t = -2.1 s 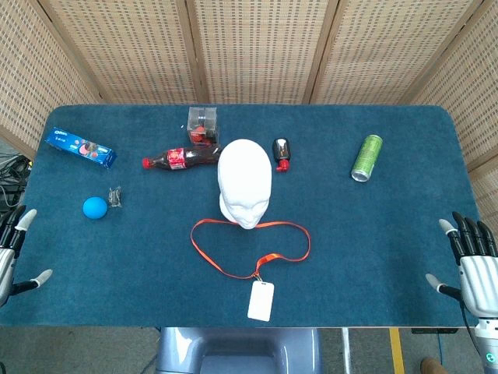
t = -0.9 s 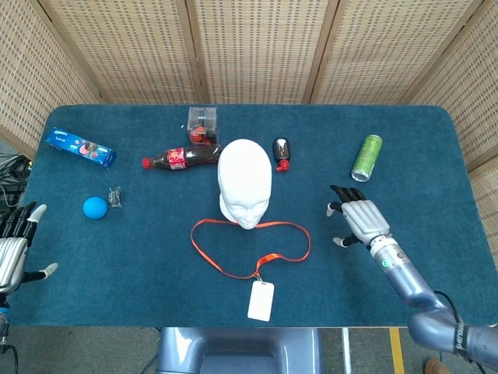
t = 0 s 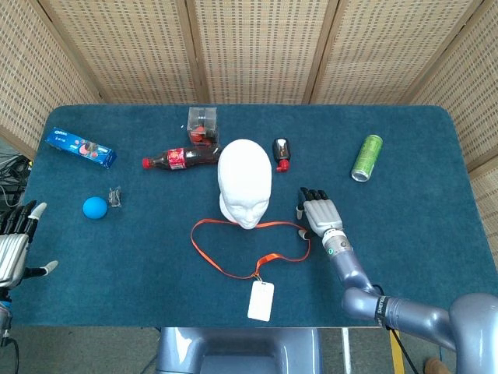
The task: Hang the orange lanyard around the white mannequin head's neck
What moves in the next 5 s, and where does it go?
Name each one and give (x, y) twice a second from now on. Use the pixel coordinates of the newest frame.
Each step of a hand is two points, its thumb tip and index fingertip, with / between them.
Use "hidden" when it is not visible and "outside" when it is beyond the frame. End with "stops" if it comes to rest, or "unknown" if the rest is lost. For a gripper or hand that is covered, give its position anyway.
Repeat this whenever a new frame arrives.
left robot hand: (56, 263)/(44, 205) (56, 263)/(45, 205) (62, 262)/(53, 204) (94, 252)/(92, 199) (157, 232)/(166, 197) (190, 233)/(199, 210) (204, 229)/(210, 218) (209, 227)/(212, 222) (204, 229)/(207, 225) (195, 233)/(199, 229) (192, 214)/(194, 209)
right robot hand: (300, 231)/(299, 218) (297, 231)/(297, 225) (298, 233)/(298, 229) (300, 238)/(301, 234) (298, 237)/(299, 233) (297, 233)/(297, 230) (296, 231)/(297, 227) (296, 231)/(297, 227) (295, 233)/(296, 230) (294, 237)/(294, 233) (293, 226)/(292, 221)

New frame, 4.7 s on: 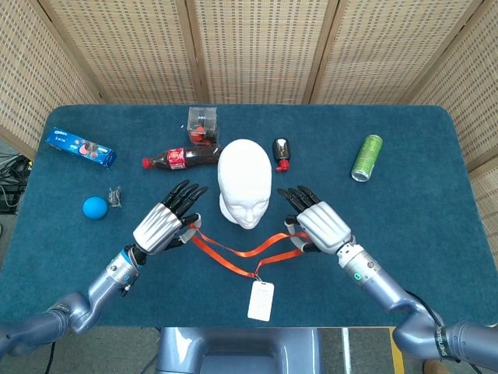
orange lanyard with white badge: (253, 272) (247, 260) (254, 210) (256, 195) (257, 192) (259, 201) (261, 205) stops
left robot hand: (194, 231)/(197, 226) (191, 205)/(193, 201) (188, 177)/(191, 173) (190, 155)/(191, 150) (195, 144)/(197, 139) (199, 151)/(195, 110) (183, 156)/(176, 95) (129, 187)/(121, 125) (79, 229)/(62, 169) (72, 235)/(57, 176) (72, 235)/(57, 177)
right robot hand: (293, 238)/(292, 234) (293, 220)/(293, 215) (302, 182)/(303, 177) (309, 150)/(312, 145) (308, 137)/(311, 132) (307, 142)/(318, 103) (325, 148)/(341, 91) (358, 174)/(366, 123) (346, 220)/(334, 185) (300, 253)/(279, 228) (285, 259)/(266, 237)

